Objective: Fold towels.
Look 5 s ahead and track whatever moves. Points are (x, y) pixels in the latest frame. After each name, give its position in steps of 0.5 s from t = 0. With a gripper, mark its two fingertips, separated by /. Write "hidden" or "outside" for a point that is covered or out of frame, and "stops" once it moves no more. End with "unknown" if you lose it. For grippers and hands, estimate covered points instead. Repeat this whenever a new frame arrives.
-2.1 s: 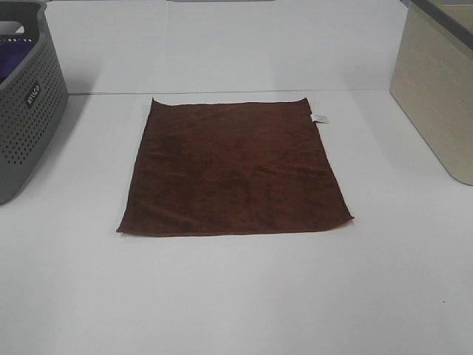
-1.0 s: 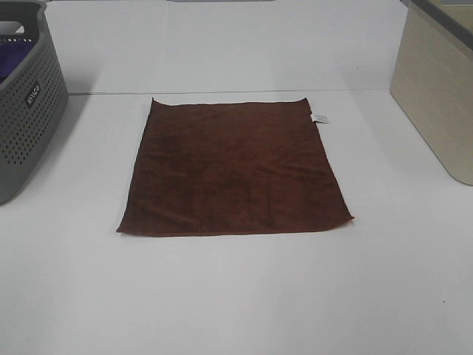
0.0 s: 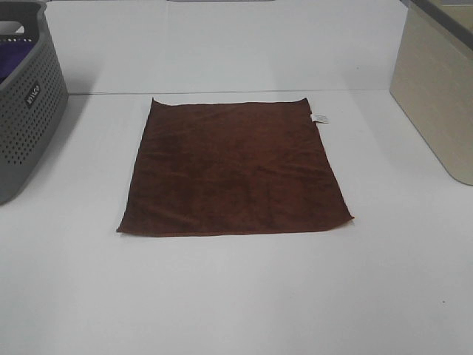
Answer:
left gripper: outside outside outside outside outside outside outside outside (56, 155)/(4, 170) (101, 179)/(47, 199) (136, 180)/(88, 200)
right gripper: outside outside outside outside outside outside outside outside (429, 153)/(472, 167) (395, 175)/(453, 190) (338, 171)/(383, 187)

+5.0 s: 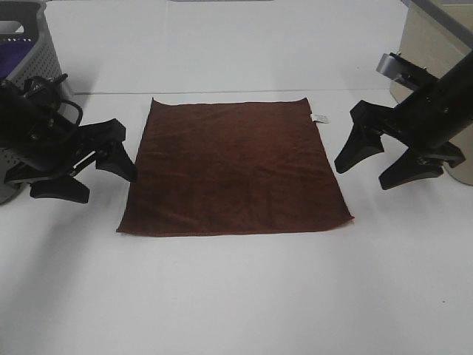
brown towel: (232, 172) (232, 172) (232, 171) (232, 171) (231, 173) (233, 195) (234, 184) (233, 179) (232, 174) (232, 170) (238, 171)
left gripper: (136, 180)/(88, 200) (136, 178)/(98, 203) (154, 190)/(123, 210) (171, 204)/(148, 216) (151, 223)/(148, 226) (143, 243)/(140, 247) (146, 194)/(144, 198) (148, 175)/(145, 179) (149, 156)/(146, 161) (152, 141)/(142, 147) (160, 141)/(120, 156)
right gripper: (338, 171)/(383, 187) (338, 186)/(373, 209) (322, 196)/(348, 213) (307, 204)/(324, 216) (323, 211)/(326, 214) (342, 232)/(346, 236) (348, 188)/(352, 192) (334, 176)/(337, 180) (319, 164)/(323, 167) (304, 153)/(315, 158) (289, 148)/(334, 164)

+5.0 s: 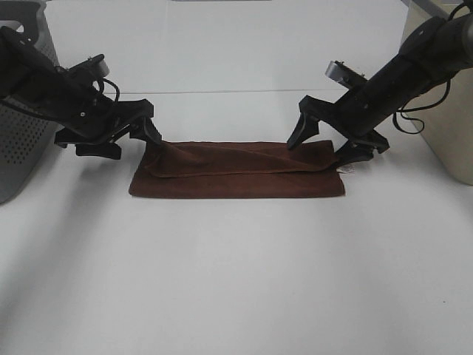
brown towel: (238, 171) (244, 171) (238, 169) (214, 160) (209, 148) (236, 156) (237, 156) (237, 156) (238, 156) (246, 156) (256, 155)
left gripper: (160, 141)/(120, 156) (168, 152)/(132, 167) (169, 151)/(147, 159) (149, 125)/(144, 129) (189, 92)/(182, 96) (257, 120)/(237, 127) (265, 116)/(227, 131) (218, 106)/(176, 117) (190, 100)/(146, 109) (190, 101)/(146, 111) (186, 97)/(140, 105)
right gripper: (289, 148)/(334, 164) (298, 146)/(342, 162) (299, 148)/(344, 164) (301, 150)/(346, 165) (302, 154)/(347, 168) (302, 154)/(347, 169) (290, 147)/(333, 164) (246, 118)/(284, 139) (226, 108)/(260, 134) (247, 119)/(278, 145) (277, 104)/(311, 128)

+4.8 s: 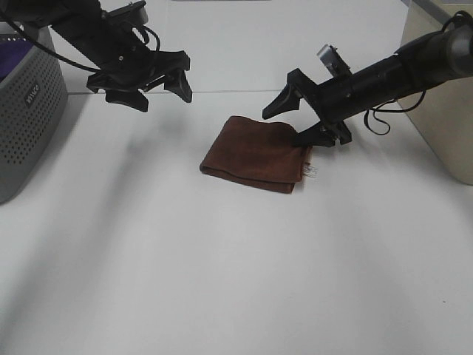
left gripper: (190, 101)/(146, 111) (179, 91)/(133, 97) outside outside outside outside outside outside outside outside outside
right gripper: (264, 117)/(293, 143) (297, 86)/(337, 107) (340, 110)/(376, 129) (387, 162)/(413, 181) (434, 214)/(450, 233) outside outside outside outside outside outside

